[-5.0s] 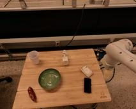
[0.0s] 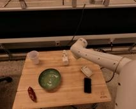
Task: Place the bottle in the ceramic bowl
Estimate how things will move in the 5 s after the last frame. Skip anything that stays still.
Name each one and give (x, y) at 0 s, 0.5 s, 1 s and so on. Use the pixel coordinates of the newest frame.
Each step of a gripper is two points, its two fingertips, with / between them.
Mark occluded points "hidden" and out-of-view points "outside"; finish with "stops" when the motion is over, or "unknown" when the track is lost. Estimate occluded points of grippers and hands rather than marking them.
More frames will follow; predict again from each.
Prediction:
robot's right gripper: (78, 64)/(72, 52) (75, 63)/(69, 52) (72, 62)/(66, 52) (70, 63)/(64, 52) (69, 63)/(62, 53) (67, 64)/(60, 54) (65, 66)/(58, 56) (64, 67)/(57, 58) (63, 69)/(56, 59) (63, 70)/(55, 61) (63, 72)/(55, 63)

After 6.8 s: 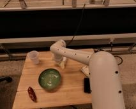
small clear bottle with white label: (65, 58) (65, 58) (64, 58) (63, 58) (64, 58) (64, 55) (65, 55) (63, 58) (61, 63) (56, 65) (53, 68)
robot's right gripper: (62, 70)/(53, 62) (65, 66)/(55, 60) (67, 64)/(56, 59) (67, 63)/(57, 59) (65, 62)/(62, 61) (64, 60)/(64, 60) (65, 59)/(64, 59) (65, 62)/(64, 62) (62, 66)/(61, 66) (57, 68)/(56, 68) (55, 70)/(54, 70)

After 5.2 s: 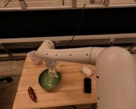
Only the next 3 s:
small clear bottle with white label: (53, 69) (53, 71) (53, 72) (53, 73) (53, 74) (52, 76) (51, 79)
robot's right gripper: (54, 71)/(53, 71) (54, 73)/(53, 73) (54, 74)/(53, 74) (56, 75)/(50, 75) (60, 75)/(45, 75) stops

